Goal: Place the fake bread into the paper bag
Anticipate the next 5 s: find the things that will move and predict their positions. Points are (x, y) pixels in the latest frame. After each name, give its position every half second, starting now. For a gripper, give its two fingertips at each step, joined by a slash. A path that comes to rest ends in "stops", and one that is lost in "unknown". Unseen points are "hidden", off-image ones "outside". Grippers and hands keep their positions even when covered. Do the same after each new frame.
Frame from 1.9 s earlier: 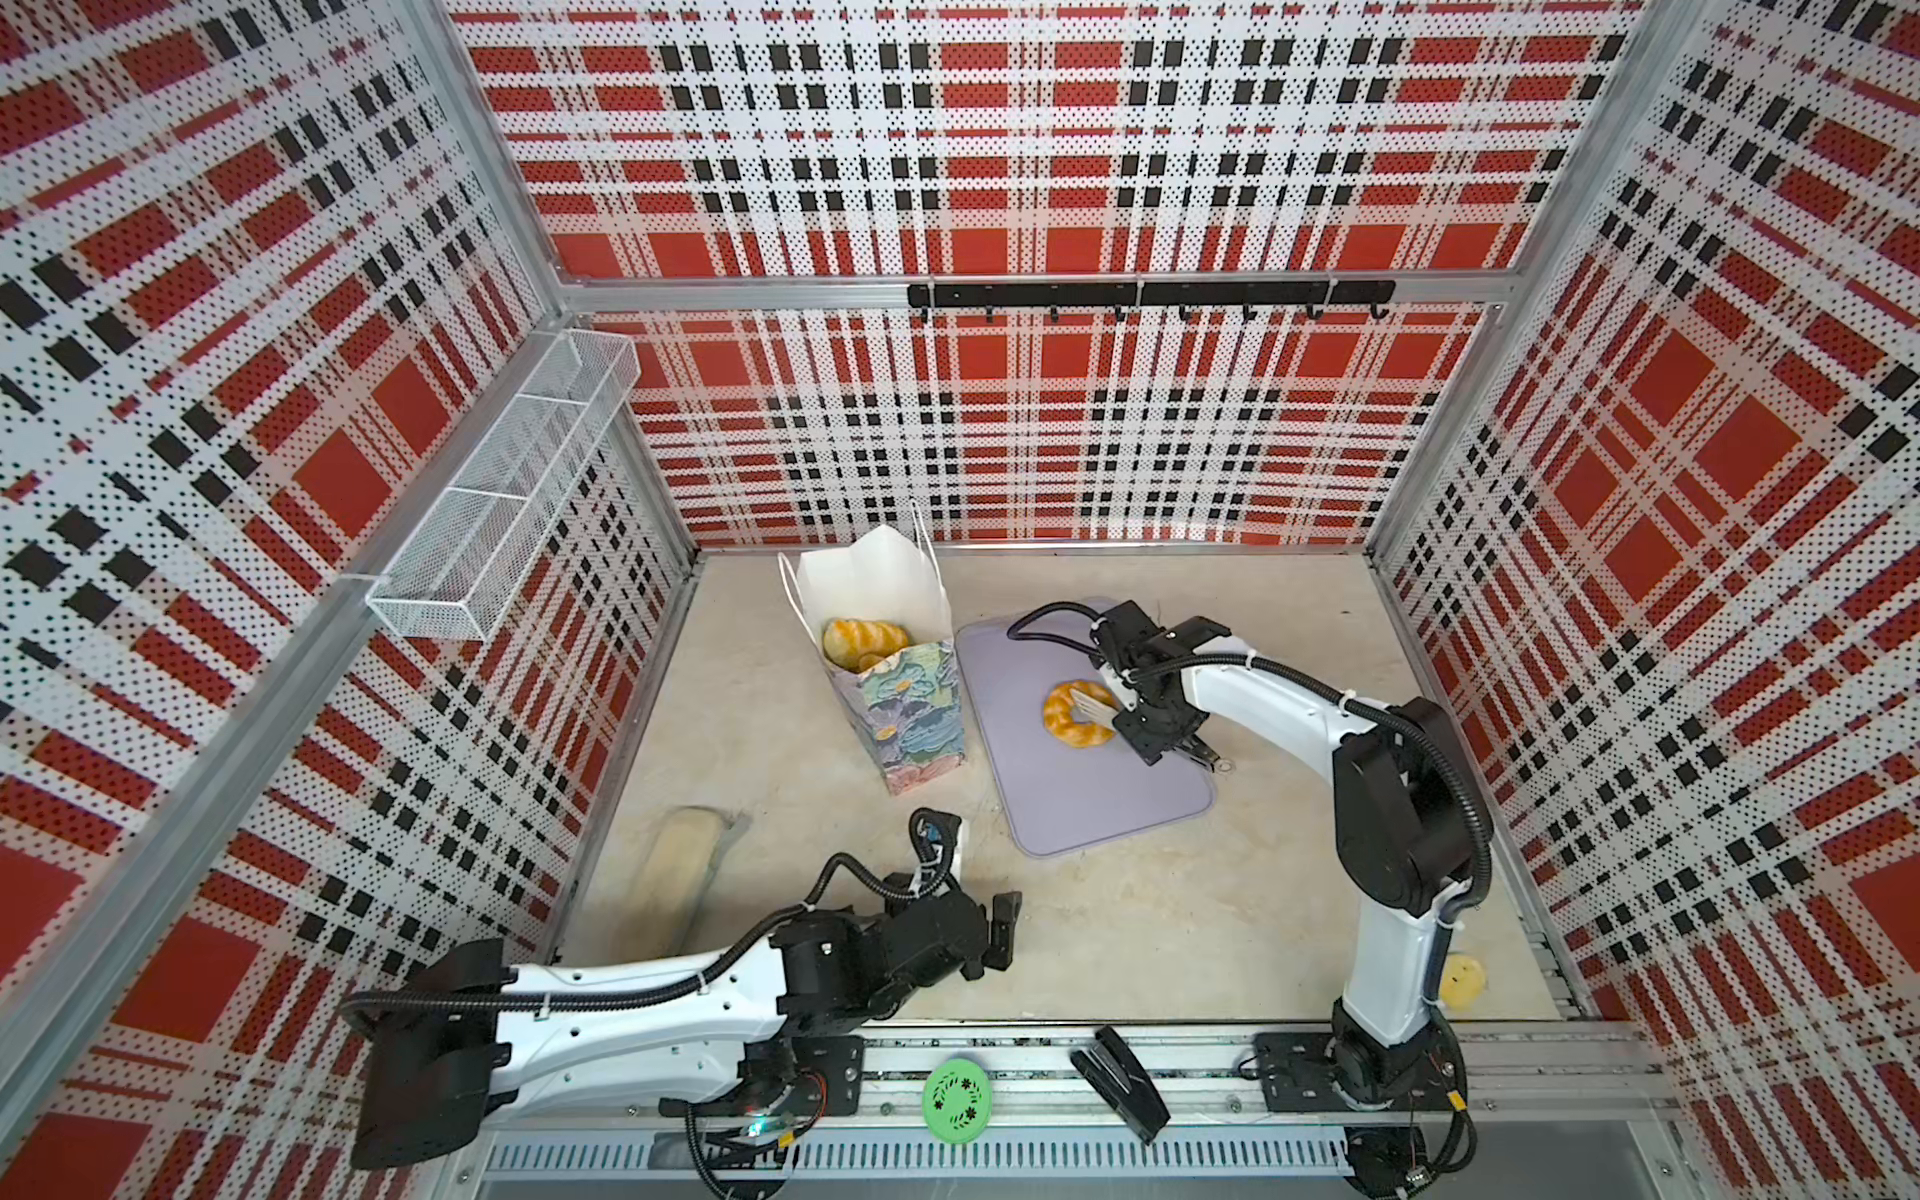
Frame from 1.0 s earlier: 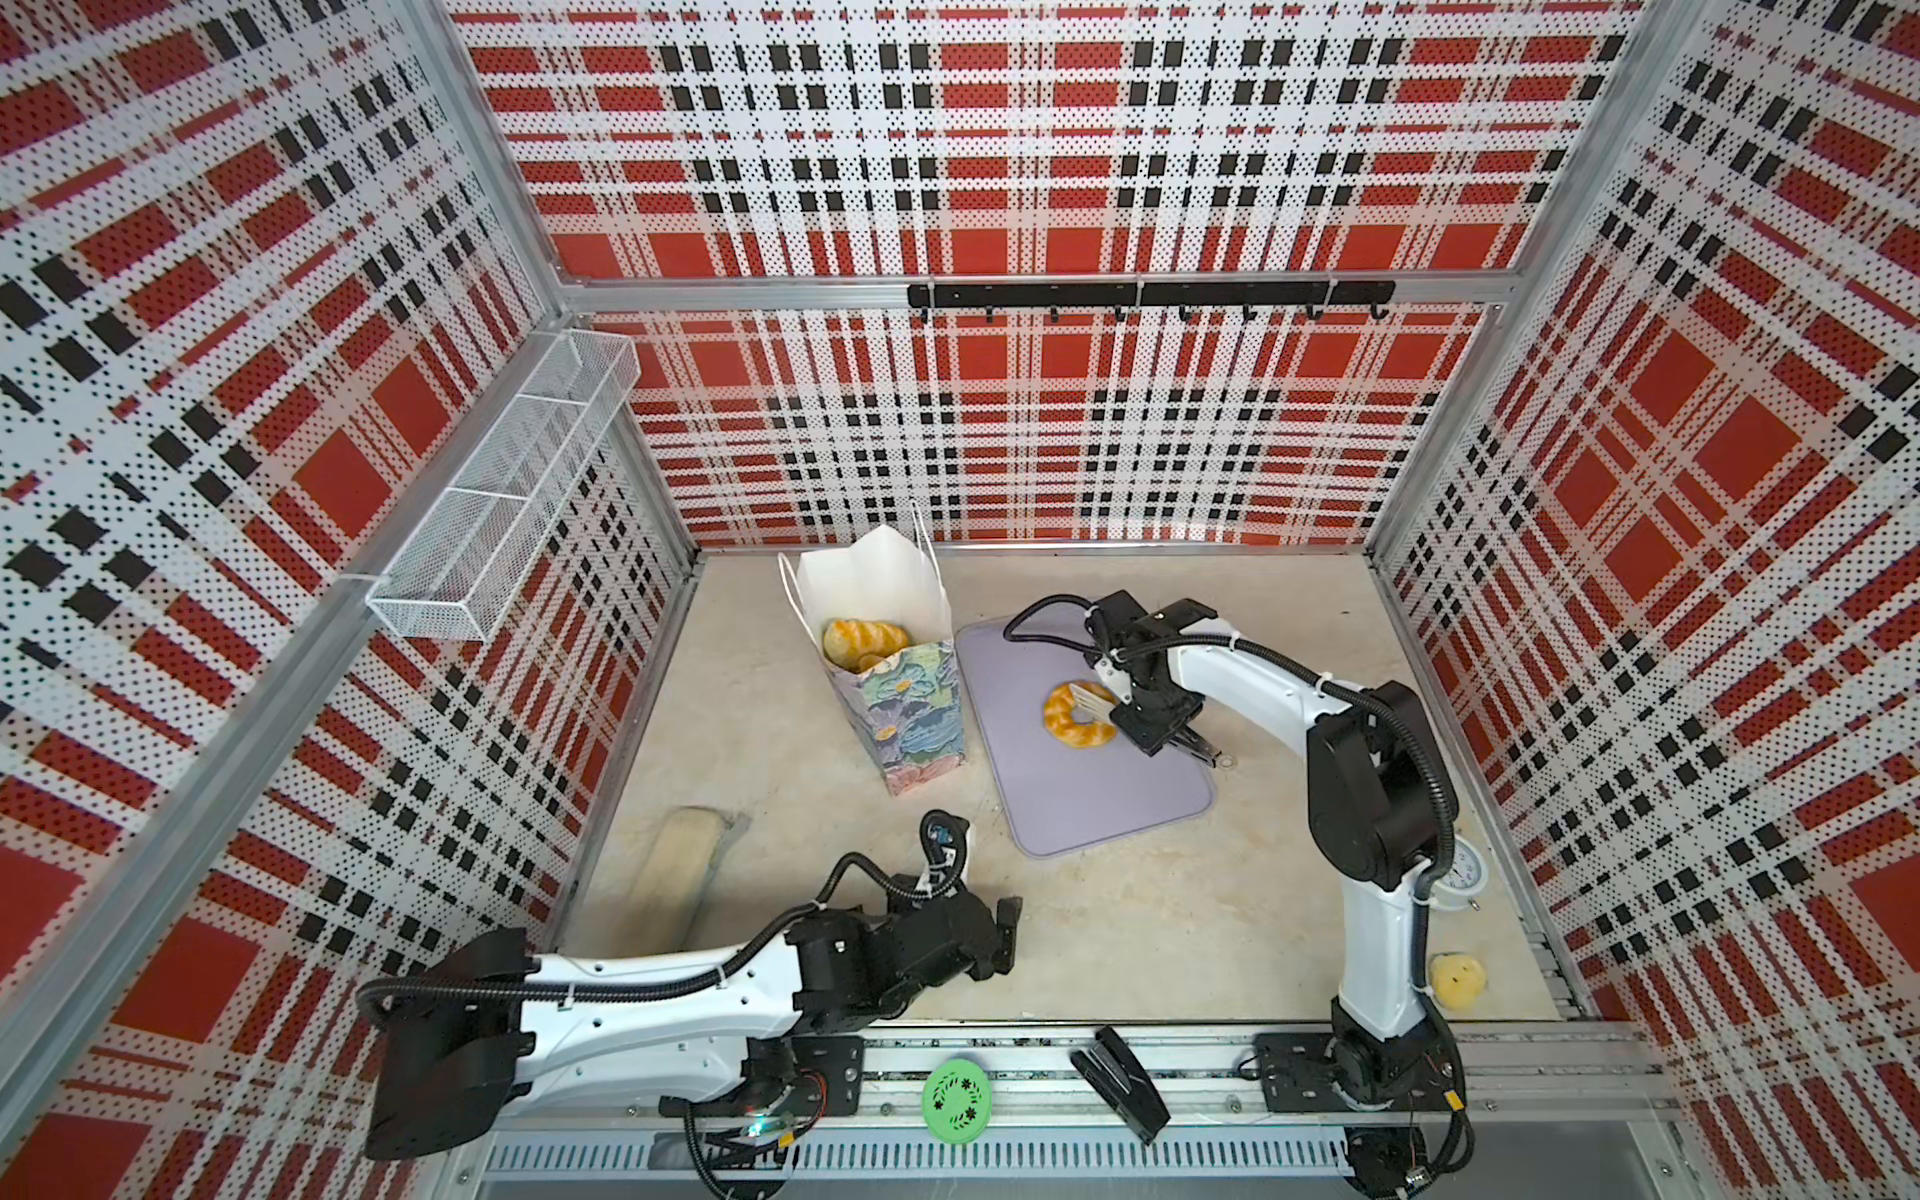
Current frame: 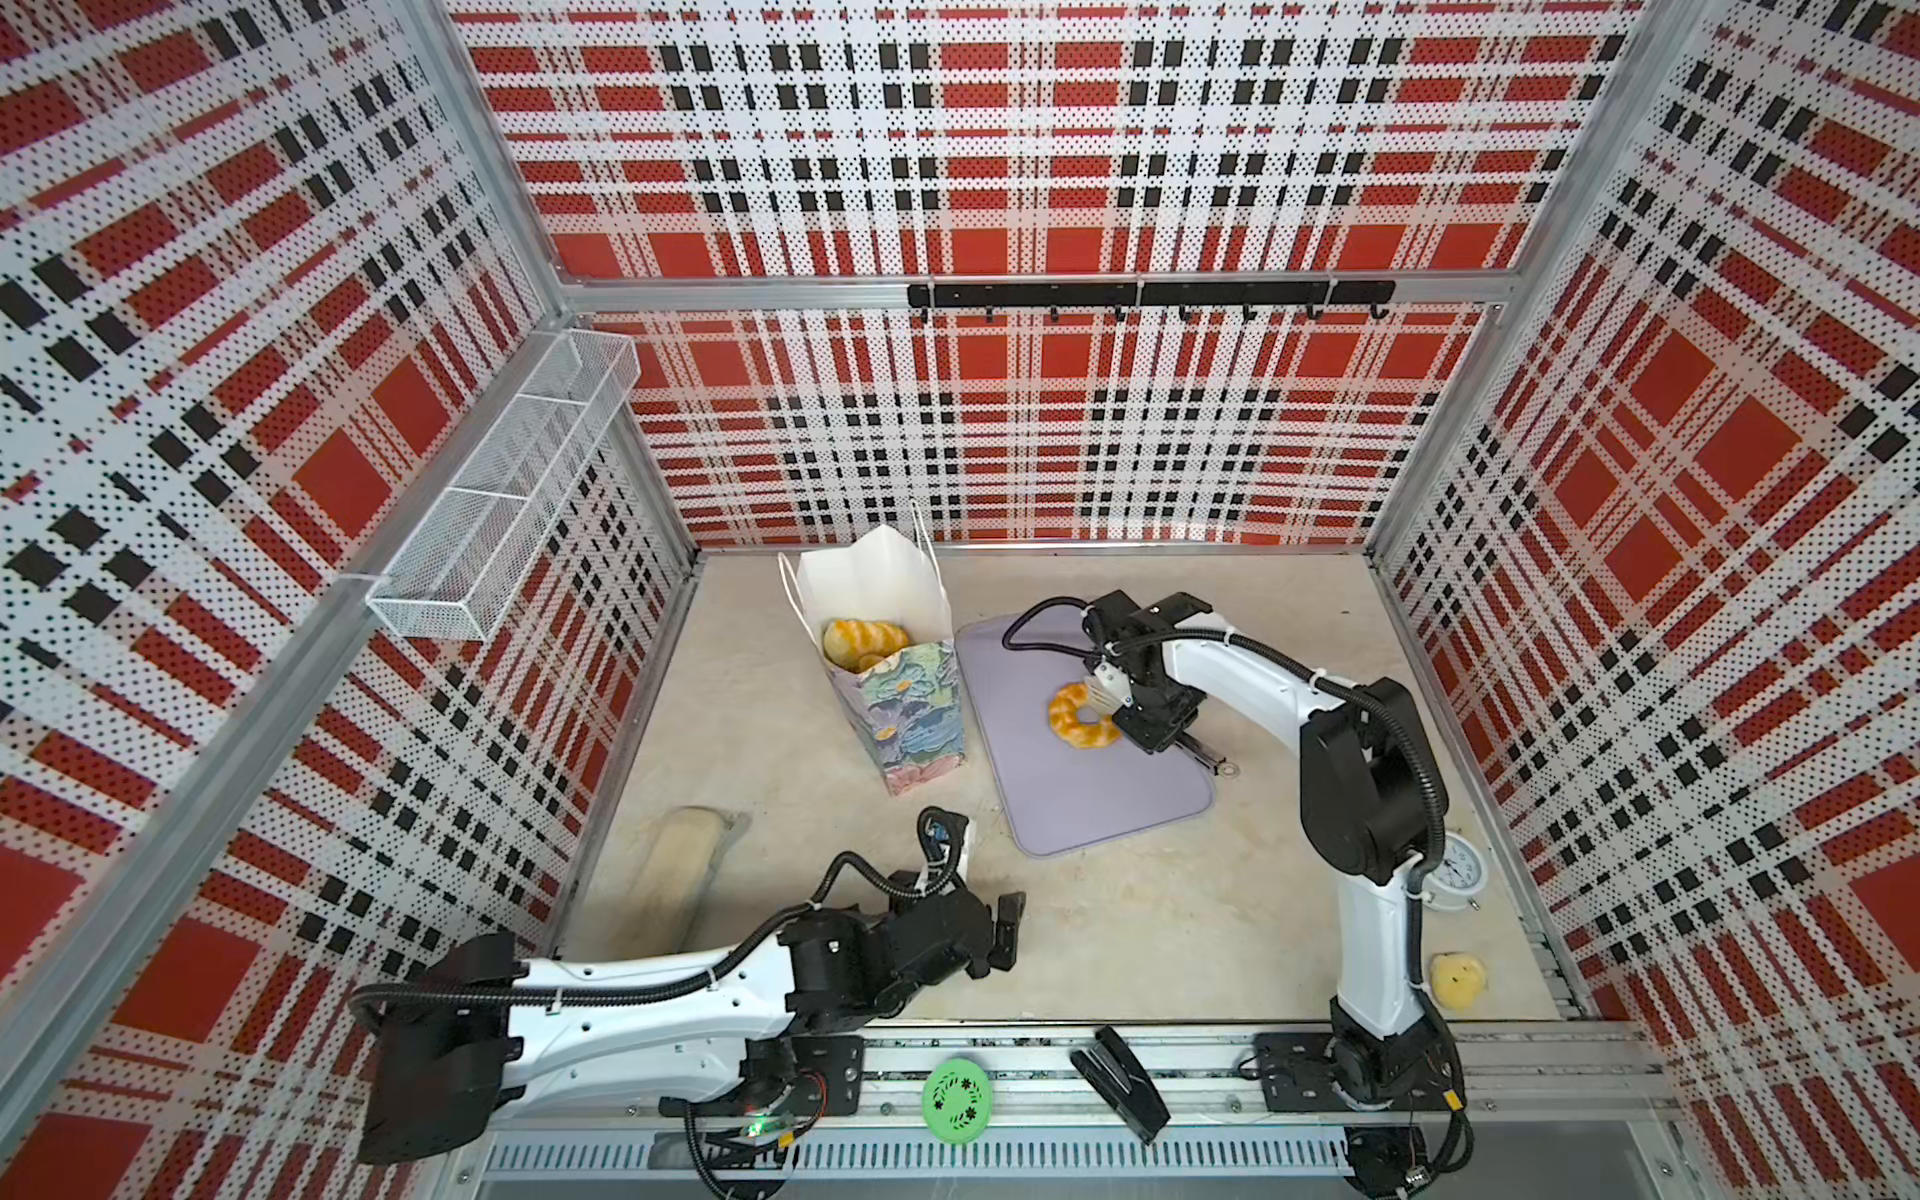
ring-shaped fake bread: (1083, 711) (1082, 708) (1072, 701) (1052, 682) (1030, 659) (1007, 628) (940, 612) (890, 612) (879, 627) (869, 642) (867, 647)
white-tipped tongs: (1158, 726) (1158, 727) (1151, 724) (1139, 708) (1127, 688) (1108, 660) (1053, 645) (1008, 638) (995, 634) (981, 631) (995, 623)
left gripper: (1017, 894)/(918, 873) (1017, 890)/(908, 869) (1015, 877)/(896, 856) (1002, 857)/(877, 840) (982, 835)/(854, 825) (959, 826)/(827, 817) (933, 816)/(798, 811) (919, 813)/(781, 809) (923, 820)/(785, 815) stops
right gripper: (1155, 747)/(1173, 729) (1157, 748)/(1175, 730) (1153, 748)/(1172, 728) (1145, 739)/(1167, 717) (1138, 726)/(1162, 702) (1127, 709)/(1154, 682) (1072, 698)/(1097, 669) (1026, 691)/(1051, 660) (1009, 685)/(1038, 653) stops

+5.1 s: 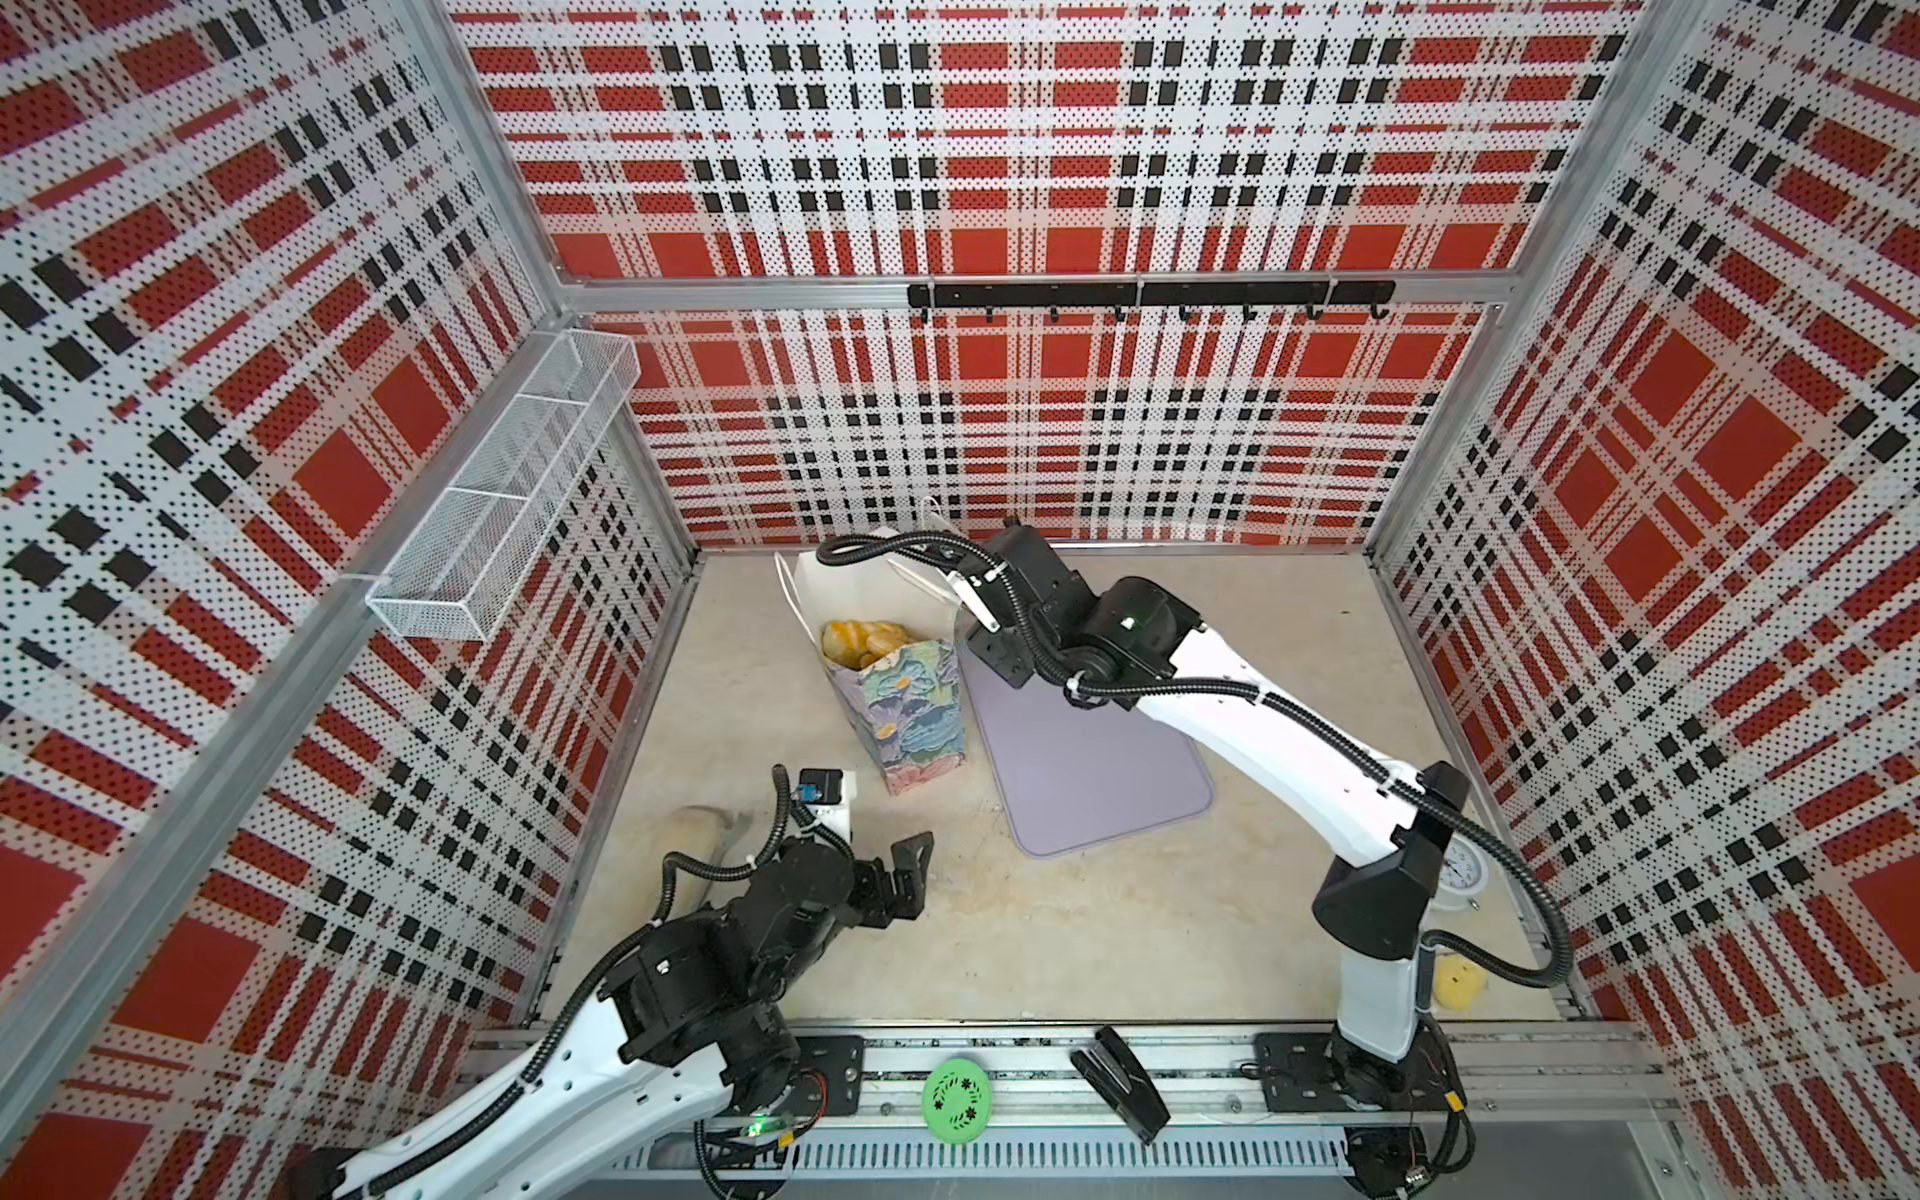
white-tipped tongs: (999, 621) (1059, 627) (1176, 645) (1241, 700) (1245, 720) (1235, 730) (1227, 736) stops
left gripper: (930, 834)/(795, 828) (930, 834)/(795, 828) (930, 834)/(795, 828) (930, 834)/(795, 828) (929, 835)/(794, 829) (927, 837)/(792, 831) (921, 835)/(786, 830) (899, 827)/(766, 826) (853, 807)/(730, 815) (828, 775)/(722, 795) (816, 749)/(722, 773)
right gripper: (1011, 681)/(1044, 648) (1068, 699)/(1104, 669) (1188, 711)/(1227, 690) (1238, 746)/(1285, 733) (1239, 757)/(1286, 745) (1228, 762)/(1274, 750) (1218, 760)/(1269, 748) (1211, 753)/(1274, 742) (1234, 738)/(1298, 729) (1241, 723)/(1325, 716) (1245, 714)/(1341, 708)

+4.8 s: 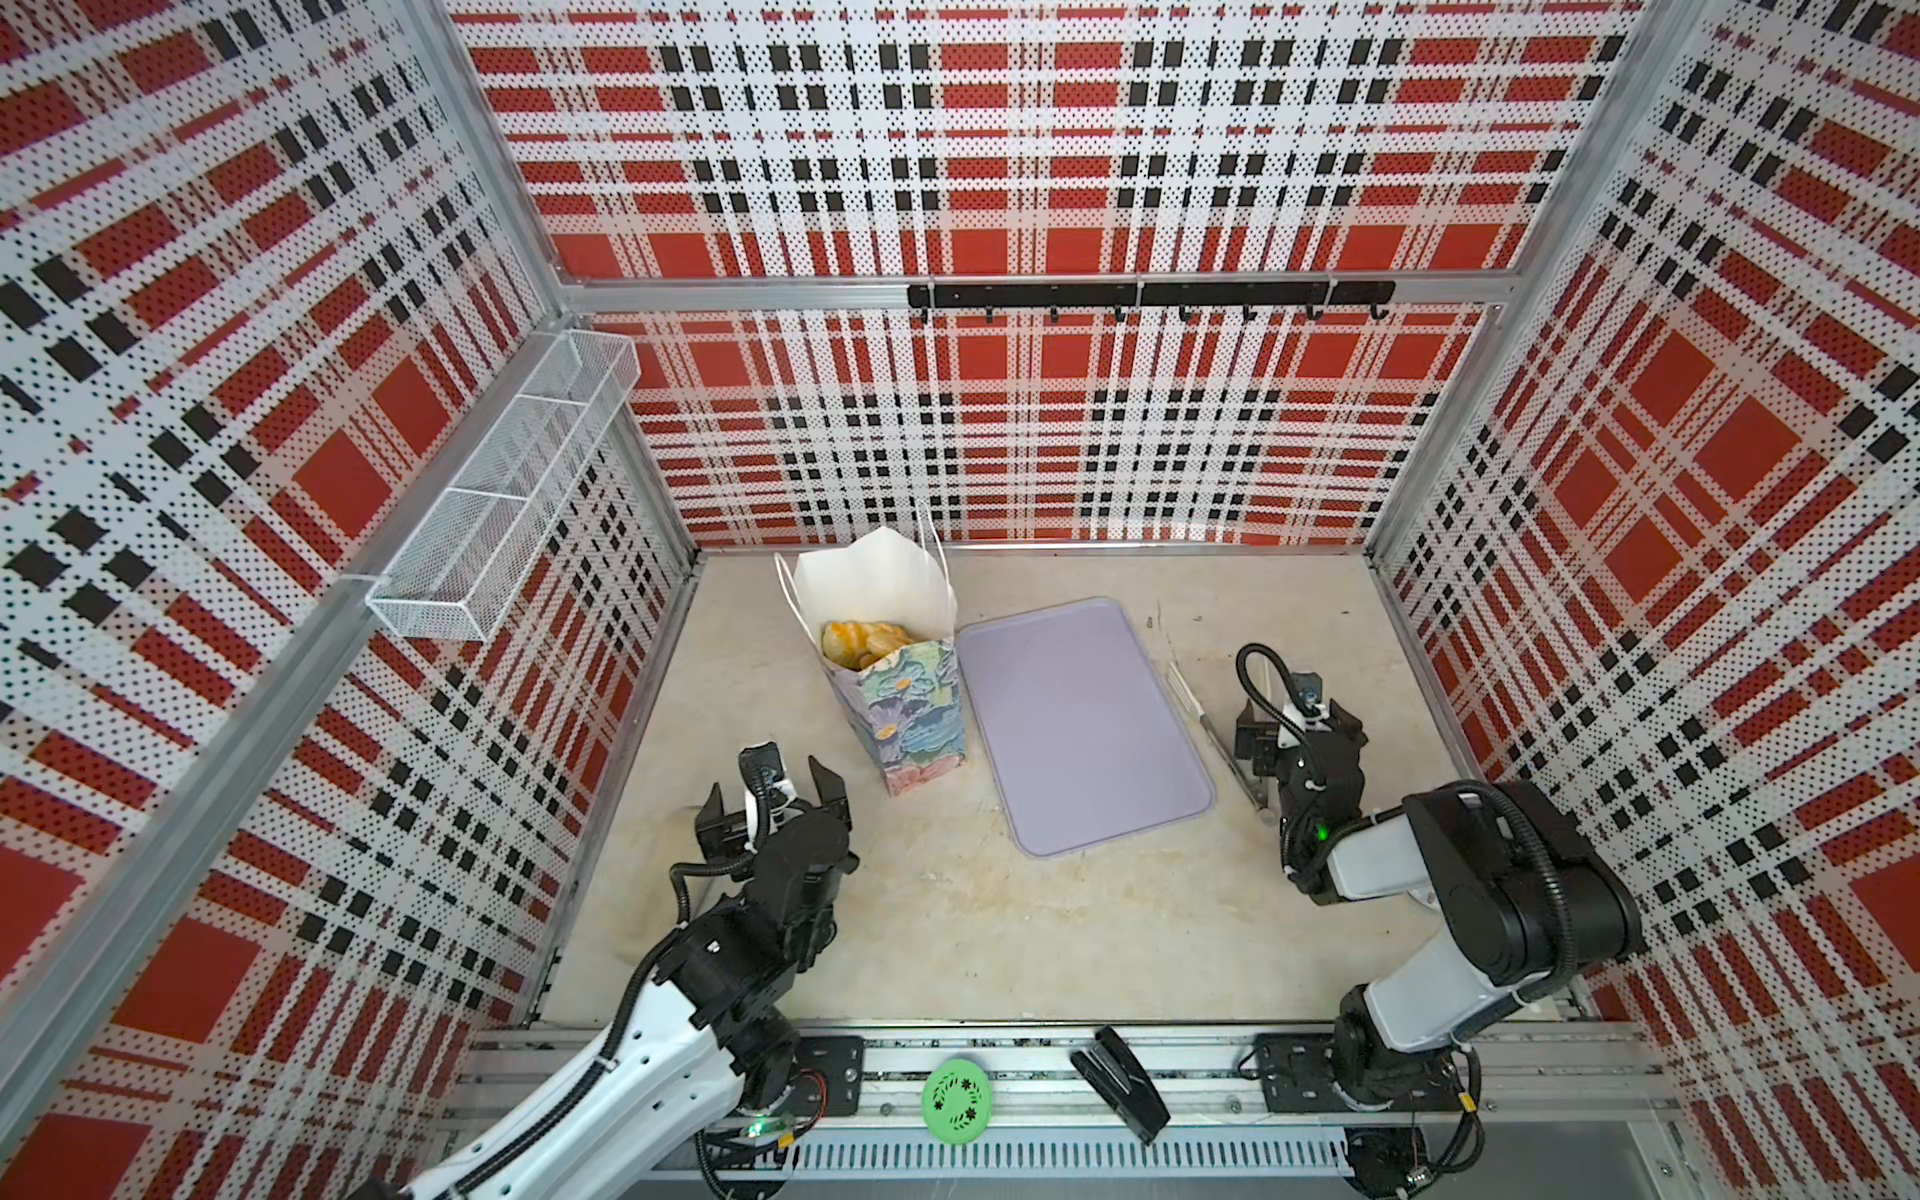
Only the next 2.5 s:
left gripper: (813, 756)/(717, 783) (822, 739)/(730, 757) (833, 713)/(743, 724) (846, 681)/(756, 687) stops

